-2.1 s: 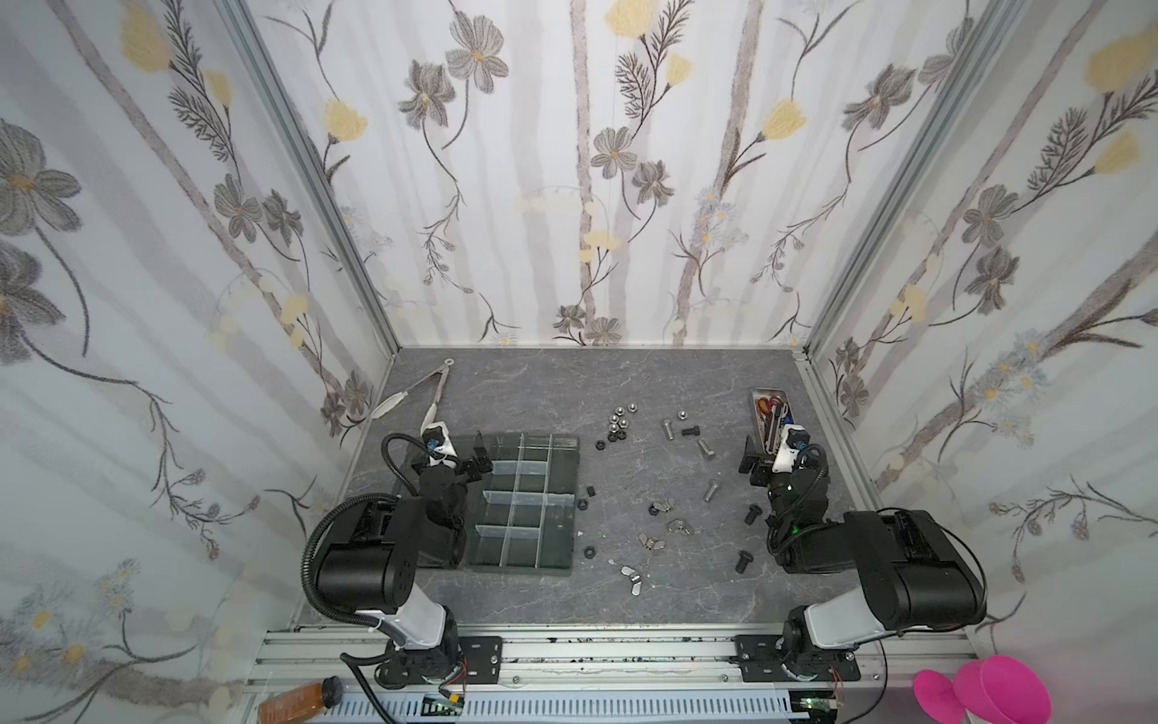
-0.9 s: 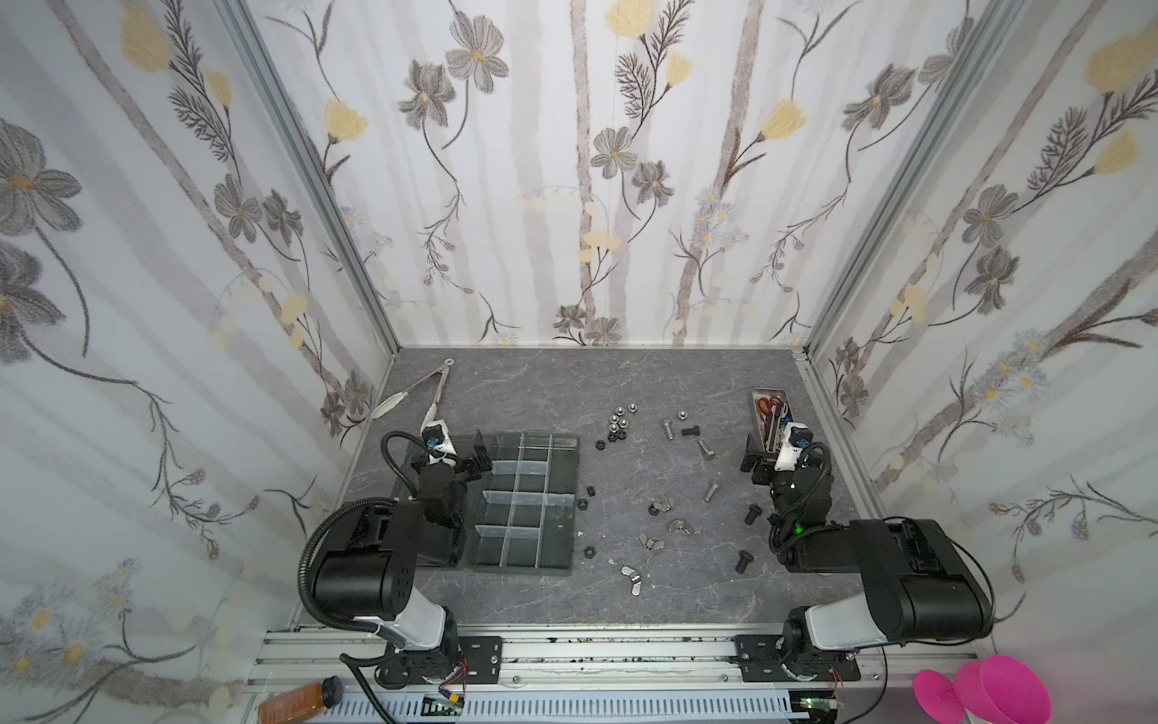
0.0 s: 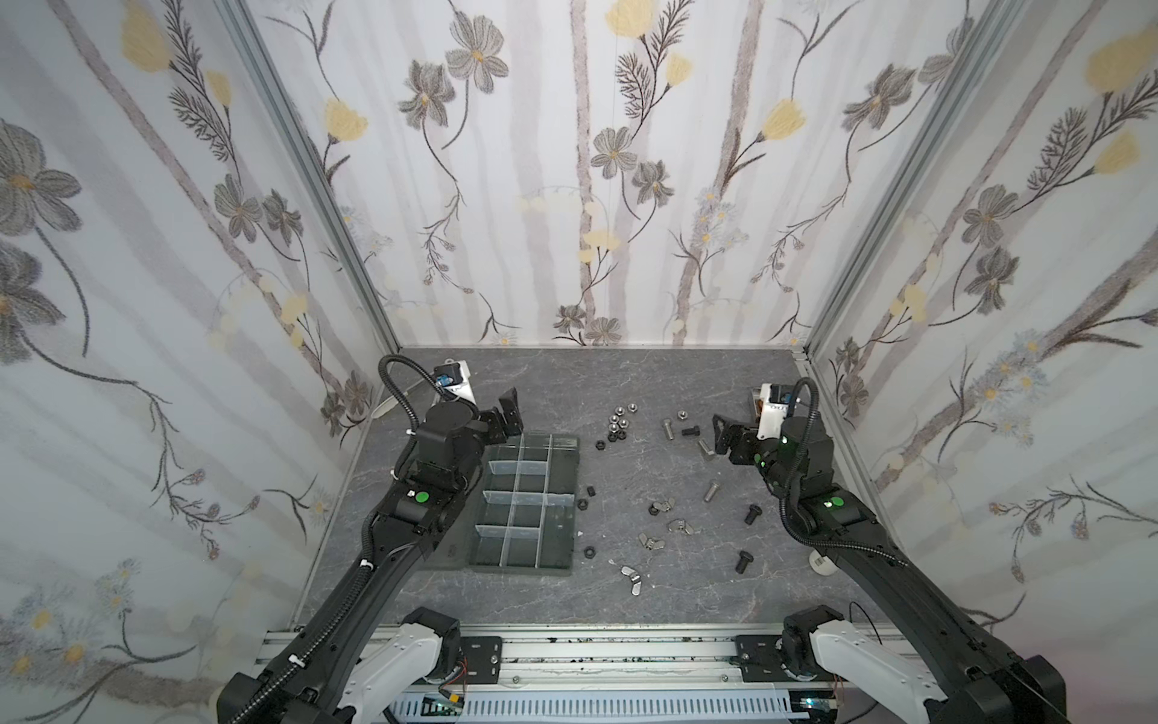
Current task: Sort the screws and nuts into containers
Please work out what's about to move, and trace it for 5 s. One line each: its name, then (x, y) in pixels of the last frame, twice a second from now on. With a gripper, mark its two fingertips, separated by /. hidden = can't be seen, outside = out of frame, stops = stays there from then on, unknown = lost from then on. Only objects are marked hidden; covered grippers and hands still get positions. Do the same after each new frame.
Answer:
left gripper: (514, 389)/(523, 429) (529, 402)/(538, 437) (544, 414)/(554, 446) (552, 423)/(561, 453) (547, 425)/(556, 457) (543, 427)/(552, 462) (527, 425)/(537, 463) (516, 440)/(525, 475) (518, 446)/(527, 481) stops
right gripper: (715, 416)/(717, 453) (695, 416)/(697, 449) (674, 416)/(678, 446) (661, 417)/(665, 443) (659, 418)/(663, 443) (657, 420)/(660, 443) (635, 429)/(639, 447) (570, 459)/(578, 477) (553, 470)/(562, 486) (555, 469)/(565, 489) (569, 465)/(579, 489)

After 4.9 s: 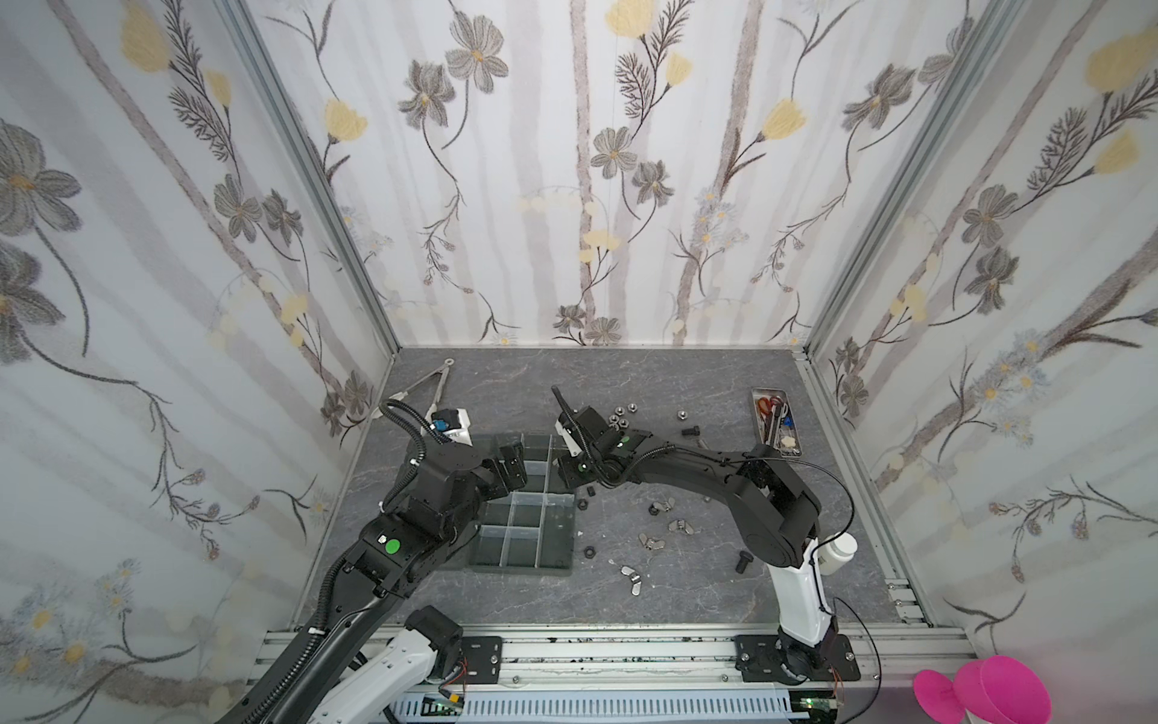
left gripper: (518, 445)/(527, 481) (549, 448)/(555, 483) (581, 450)/(583, 484) (613, 453)/(612, 485) (613, 456)/(612, 489) (613, 460)/(612, 494) (610, 460)/(608, 496) (597, 462)/(595, 498) (568, 469)/(570, 507) (554, 476)/(556, 513) (559, 472)/(561, 508)
right gripper: (559, 467)/(570, 491) (609, 459)/(615, 483) (659, 451)/(659, 475) (709, 443)/(704, 467) (705, 442)/(702, 466) (701, 441)/(700, 464) (697, 445)/(697, 463) (669, 443)/(671, 462) (597, 445)/(605, 463) (568, 453)/(577, 469) (565, 450)/(576, 471)

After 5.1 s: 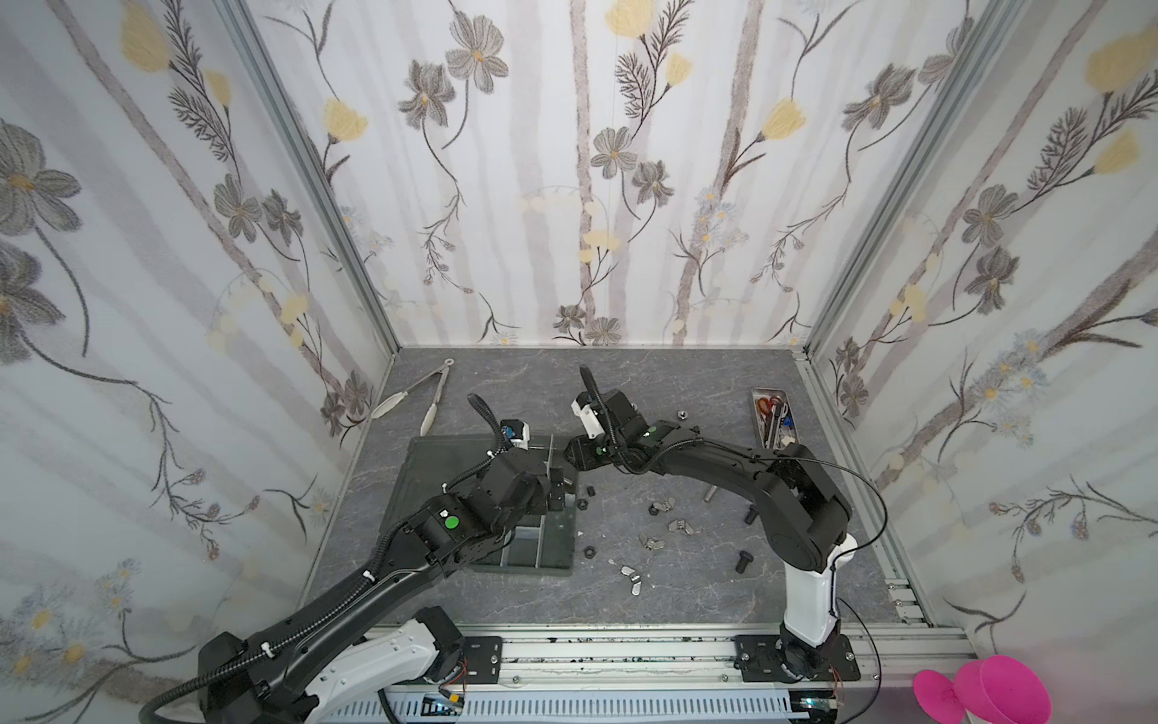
left gripper: (561, 471)/(563, 507) (611, 460)/(606, 499) (672, 487)/(663, 514) (713, 496)/(704, 519) (721, 497)/(712, 517) (722, 500)/(714, 516) (713, 494)/(706, 510) (672, 470)/(665, 487) (610, 470)/(606, 486) (581, 476)/(577, 491) (582, 470)/(578, 493)
right gripper: (565, 449)/(577, 471) (652, 438)/(668, 463) (728, 434)/(742, 463) (761, 438)/(772, 467) (755, 439)/(770, 468) (751, 436)/(767, 467) (748, 436)/(763, 467) (723, 437)/(741, 467) (694, 441)/(712, 468) (674, 447)/(694, 472) (675, 454)/(692, 477)

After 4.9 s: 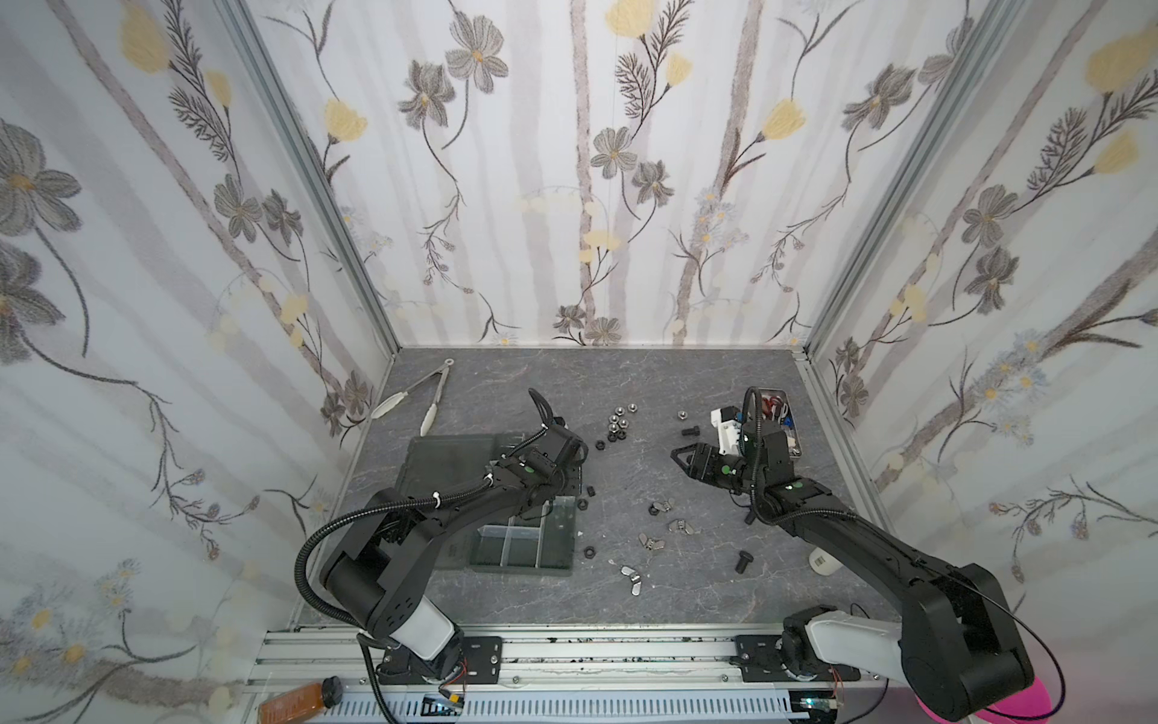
left gripper: (581, 474)/(575, 494) (588, 453)/(586, 489) (597, 453)/(594, 491) (603, 464)/(597, 502) (604, 469)/(599, 507) (604, 471)/(599, 507) (604, 469)/(599, 507) (599, 467)/(595, 505) (575, 464)/(576, 502) (549, 460)/(554, 500) (534, 460)/(540, 502)
right gripper: (671, 453)/(689, 476) (689, 460)/(702, 483) (731, 484)/(724, 507) (750, 504)/(741, 524) (747, 510)/(738, 529) (746, 509)/(738, 525) (744, 507)/(736, 523) (733, 492)/(729, 508) (682, 459)/(684, 478) (609, 440)/(615, 459) (555, 438)/(562, 455)

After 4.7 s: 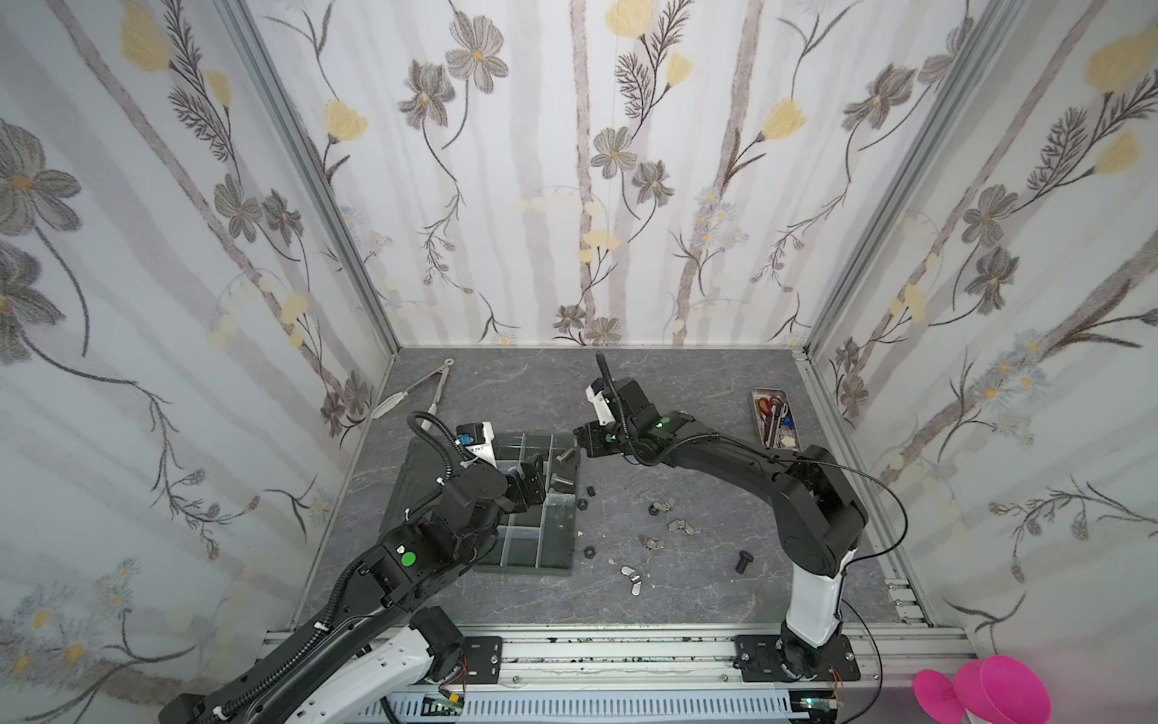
left gripper: (539, 458)/(545, 500) (531, 462)/(537, 503) (528, 464)/(533, 506) (527, 465)/(533, 508) (563, 475)/(564, 514) (618, 495)/(612, 529) (673, 515)/(660, 544) (715, 544)/(702, 567) (743, 563)/(731, 583) (754, 572)/(743, 590) (756, 574)/(746, 591)
right gripper: (577, 434)/(584, 453) (540, 440)/(547, 456) (528, 442)/(535, 460) (532, 441)/(539, 463) (571, 438)/(580, 463) (640, 439)/(652, 466) (708, 440)/(724, 468) (742, 443)/(755, 471) (762, 446)/(773, 473) (771, 446)/(782, 474) (773, 445)/(784, 474)

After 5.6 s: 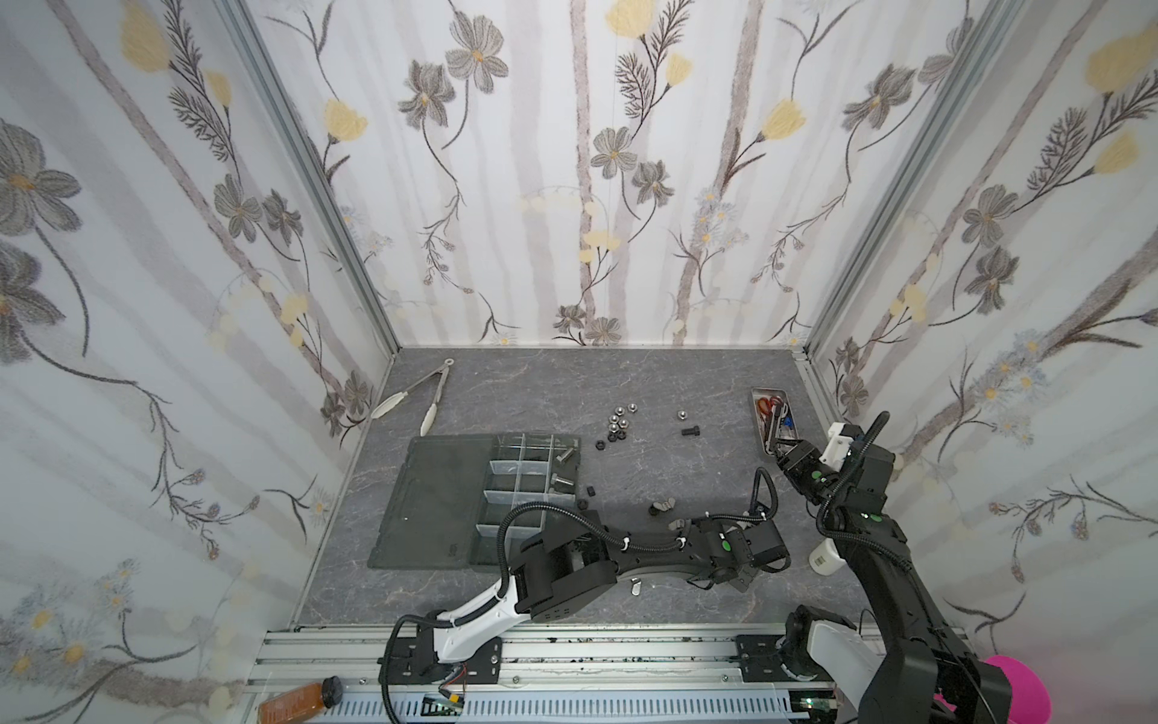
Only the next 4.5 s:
left gripper: (755, 576)/(747, 590) (720, 543)/(712, 557) (658, 502)/(652, 517) (594, 470)/(589, 484) (555, 450)/(549, 466) (550, 441)/(545, 461) (551, 424)/(550, 456) (545, 418)/(546, 458) (537, 436)/(539, 474) (537, 442)/(539, 480)
right gripper: (773, 445)/(784, 474) (754, 445)/(767, 474) (719, 450)/(735, 476) (693, 458)/(709, 482) (680, 464)/(697, 488) (678, 461)/(695, 484) (681, 445)/(693, 469) (682, 433)/(684, 454) (678, 420)/(673, 442) (682, 411)/(673, 431)

